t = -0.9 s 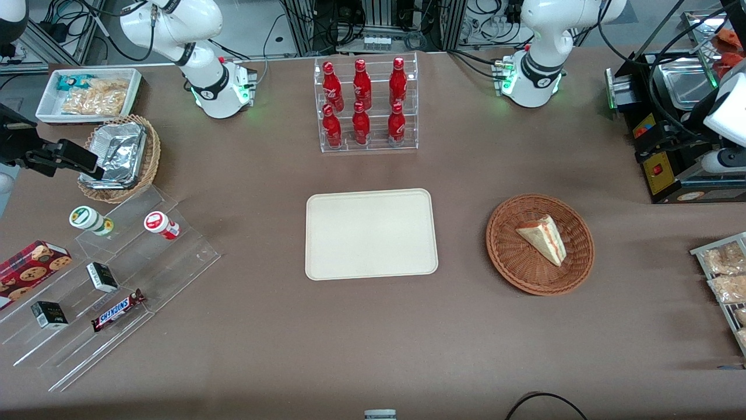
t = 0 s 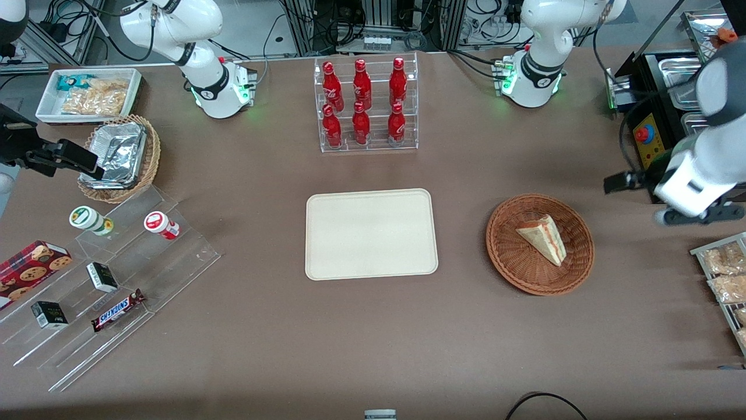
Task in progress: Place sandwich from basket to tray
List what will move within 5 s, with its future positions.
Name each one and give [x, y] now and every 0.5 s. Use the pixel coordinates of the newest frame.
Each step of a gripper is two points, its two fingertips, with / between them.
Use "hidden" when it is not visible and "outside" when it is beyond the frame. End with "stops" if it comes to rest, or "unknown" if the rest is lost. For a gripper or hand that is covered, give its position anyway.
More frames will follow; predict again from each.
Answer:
triangular sandwich: [543, 238] [543, 238] [543, 238] [543, 238] [543, 238] [546, 234] [515, 229] [443, 231] [382, 232] [378, 233] [374, 233]
gripper: [608, 188]/[650, 184] [564, 225]/[597, 210] [543, 230]/[567, 210] [538, 233]/[560, 213] [532, 237]/[552, 219] [541, 232]/[548, 225] [517, 213]/[523, 209] [420, 215]/[426, 213] [378, 218]/[383, 217] [371, 220]/[375, 220] [358, 224]/[380, 223]

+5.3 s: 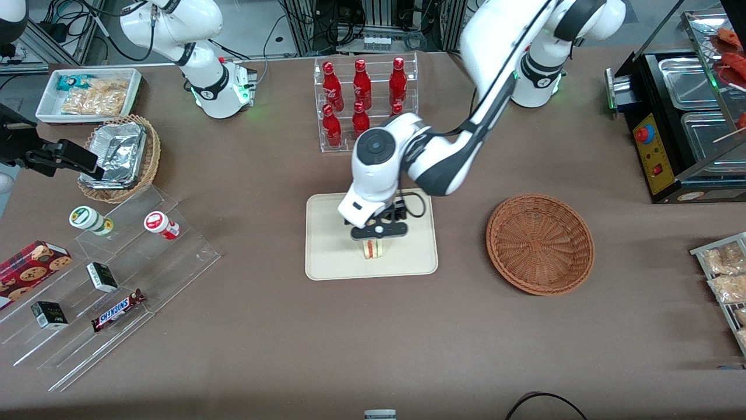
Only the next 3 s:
gripper: [359, 227]/[392, 224] [472, 212]/[512, 197] [571, 184]/[615, 170] [591, 172]/[636, 163] [604, 166]/[649, 158] [611, 161]/[657, 158] [617, 158]/[665, 156]

